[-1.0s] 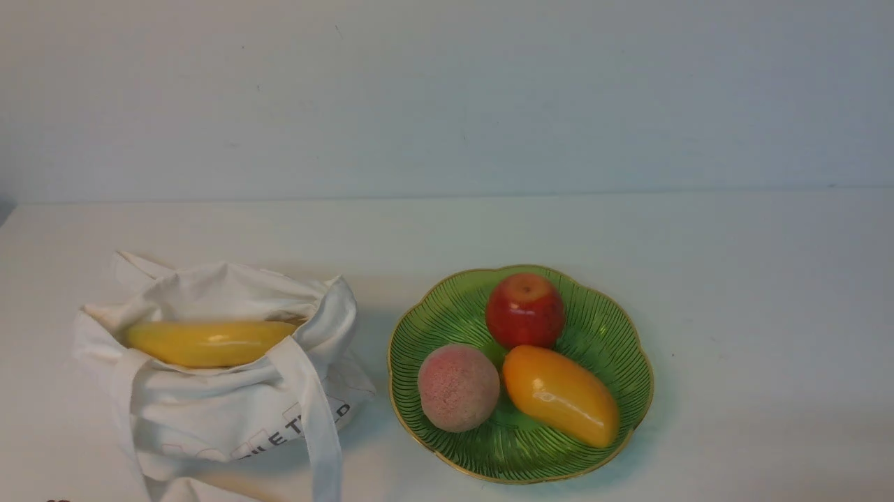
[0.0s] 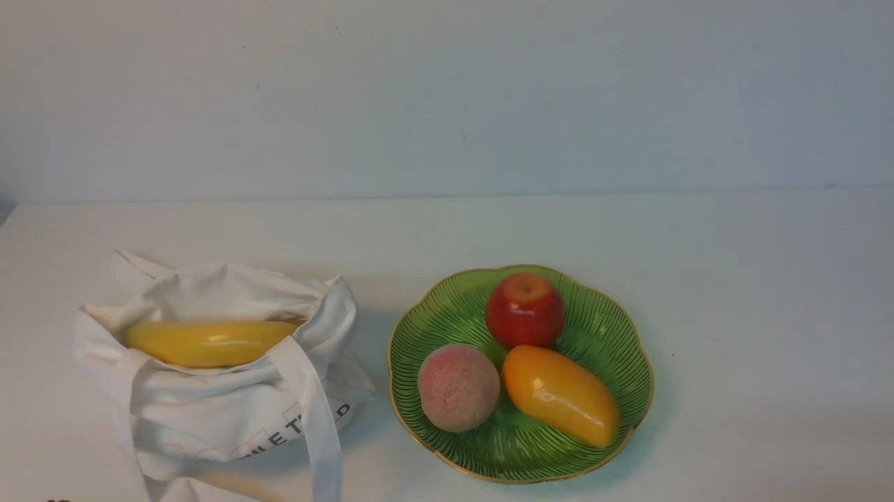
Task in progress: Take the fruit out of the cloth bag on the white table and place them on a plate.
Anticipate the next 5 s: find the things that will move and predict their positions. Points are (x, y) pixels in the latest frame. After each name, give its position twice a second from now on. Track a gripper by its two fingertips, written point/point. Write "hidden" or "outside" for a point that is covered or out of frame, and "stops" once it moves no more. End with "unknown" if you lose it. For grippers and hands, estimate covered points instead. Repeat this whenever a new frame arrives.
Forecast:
yellow banana: (211, 343) (211, 343) (211, 343) (211, 343) (211, 343) (211, 343) (213, 340) (217, 331) (203, 327) (174, 304) (237, 248)
white cloth bag: (226, 376) (226, 376) (226, 376) (226, 376) (226, 376) (226, 376) (227, 375) (229, 375) (223, 376) (208, 378) (198, 381)
brownish yellow fruit: (285, 337) (285, 337) (285, 337) (285, 337) (285, 337) (285, 337) hidden hidden hidden (260, 335) (257, 337)
robot's left gripper: outside (65, 486)/(65, 486) outside (46, 351)/(46, 351) (144, 331)/(152, 337) (153, 315)/(206, 359) (179, 315)/(217, 366) (172, 297)/(207, 351) (213, 320)/(236, 369) (164, 297)/(183, 329) (204, 231)/(233, 262)

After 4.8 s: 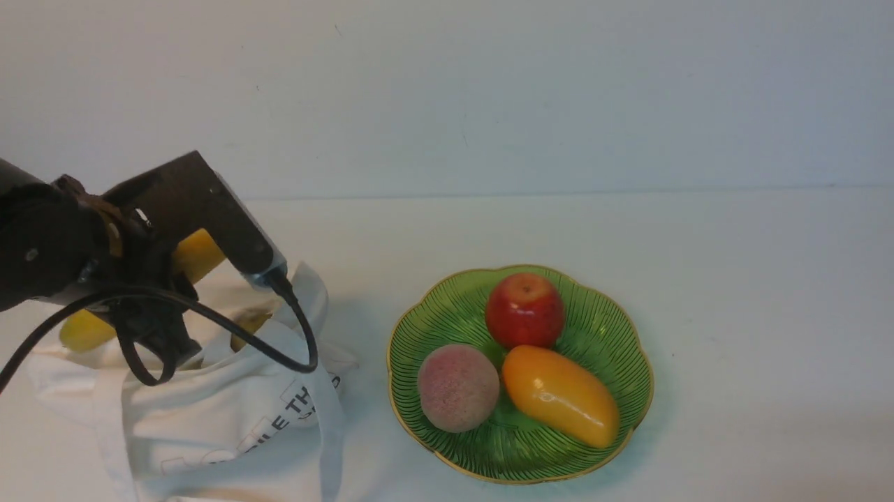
yellow banana: (156, 282) (358, 198) (483, 269) (485, 300) (508, 328) (521, 339) stops
robot's left gripper: (156, 271)/(179, 303) (364, 202)/(394, 231) (489, 256)/(507, 289) (488, 293)/(502, 325) (468, 277)/(492, 332) (366, 169)/(373, 176) outside outside outside (39, 488)/(39, 488) outside

